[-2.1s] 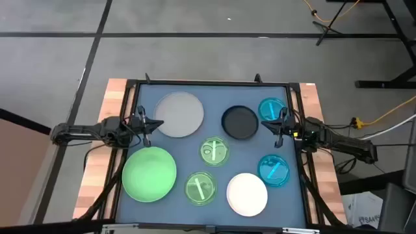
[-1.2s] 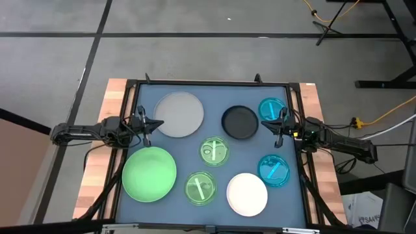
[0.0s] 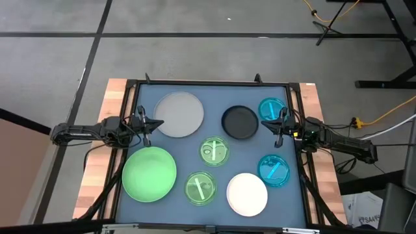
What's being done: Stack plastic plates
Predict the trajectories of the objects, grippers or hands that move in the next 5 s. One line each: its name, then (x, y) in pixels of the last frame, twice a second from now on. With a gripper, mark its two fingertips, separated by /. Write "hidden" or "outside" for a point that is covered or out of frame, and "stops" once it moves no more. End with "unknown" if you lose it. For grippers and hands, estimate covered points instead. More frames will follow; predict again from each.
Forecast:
robot's left gripper: (164, 122)/(164, 122) (163, 120)/(163, 120) (160, 111)/(161, 114) (156, 105)/(158, 111) (159, 106)/(161, 111) (172, 112)/(174, 119) (175, 126)/(176, 134) (158, 138)/(159, 145) (157, 142)/(158, 150) stops

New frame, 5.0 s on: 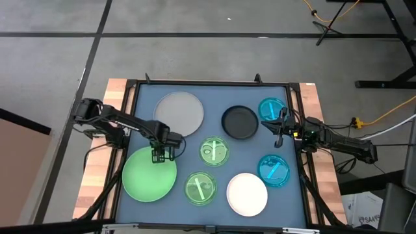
green plastic plate: (150, 174) (150, 172) (157, 174) (157, 174) (159, 175) (164, 172) (166, 170) (176, 161) (180, 139) (183, 118) (179, 107)
robot's left gripper: (159, 144)/(160, 151) (160, 145)/(160, 150) (160, 147)/(160, 149) (160, 149)/(160, 149) (161, 148)/(161, 149) (161, 146)/(161, 146) (160, 144)/(160, 144) (163, 138)/(163, 138) (165, 123)/(165, 123) (161, 109)/(161, 109) (156, 102)/(156, 102)

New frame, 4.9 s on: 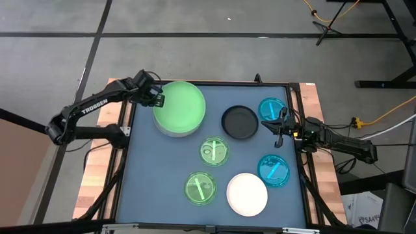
robot's left gripper: (157, 103)/(157, 103) (156, 104)/(156, 104) (157, 107)/(157, 107) (156, 107)/(157, 107) (156, 106)/(156, 106) (154, 105)/(156, 105) (154, 104)/(156, 105) (154, 104)/(156, 105) (155, 103)/(157, 104) (161, 98)/(163, 98) (176, 89)/(177, 90)
robot's right gripper: (262, 123)/(262, 123) (262, 123)/(262, 123) (262, 123)/(262, 123) (262, 123)/(262, 123) (262, 123)/(262, 123) (262, 123)/(262, 123) (262, 123)/(262, 123) (262, 123)/(262, 122) (263, 119)/(263, 118) (265, 116)/(267, 111) (265, 109)/(268, 105)

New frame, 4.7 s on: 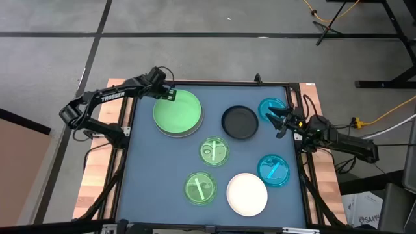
robot's left gripper: (167, 93)/(169, 94) (180, 90)/(182, 91) (187, 100)/(189, 101) (191, 108)/(193, 109) stops
robot's right gripper: (267, 113)/(269, 108) (262, 109)/(266, 105) (259, 109)/(265, 106) (256, 117)/(262, 115) (256, 121)/(262, 120) (255, 124)/(261, 123) (252, 124)/(258, 123) (252, 122)/(255, 122) (251, 120)/(252, 120) (250, 119)/(250, 119) (248, 117)/(248, 117)

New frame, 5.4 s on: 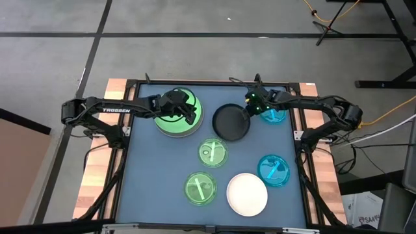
black plastic plate: (231, 122) (224, 112) (219, 105) (217, 103) (217, 102) (216, 101) (215, 101) (210, 100) (203, 98) (192, 101) (184, 105)
robot's left gripper: (194, 106)/(197, 108) (196, 101)/(200, 104) (197, 99)/(201, 102) (198, 100)/(202, 103) (199, 101)/(202, 103) (199, 100)/(200, 101) (198, 98)/(199, 98) (195, 92)/(195, 93) (189, 89)/(190, 89) (175, 97)/(175, 97) (165, 100)/(165, 100)
robot's right gripper: (244, 112)/(244, 112) (237, 101)/(237, 101) (234, 94)/(234, 94) (233, 92)/(233, 92) (233, 92)/(233, 92) (232, 92)/(233, 92) (231, 93)/(233, 92) (233, 97)/(235, 95) (238, 103)/(240, 102) (232, 114)/(234, 112) (229, 127)/(230, 124)

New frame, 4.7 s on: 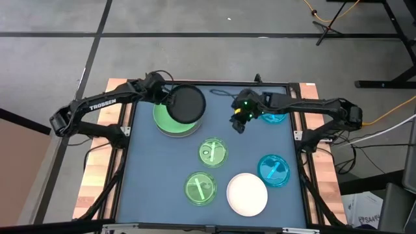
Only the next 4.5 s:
black plastic plate: (186, 104) (183, 106) (181, 107) (180, 108) (178, 109) stops
robot's left gripper: (170, 99)/(170, 99) (165, 100)/(165, 100) (165, 104)/(166, 104) (164, 104)/(165, 104) (162, 106)/(163, 106) (162, 105)/(163, 106) (162, 105)/(163, 106) (160, 104)/(162, 104) (162, 103)/(165, 104) (176, 105)/(178, 106)
robot's right gripper: (230, 121)/(232, 118) (229, 132)/(230, 129) (229, 135)/(229, 131) (229, 134)/(229, 131) (229, 134)/(229, 131) (229, 134)/(229, 131) (229, 134)/(229, 131) (229, 135)/(229, 131) (230, 136)/(231, 133) (231, 145)/(231, 142)

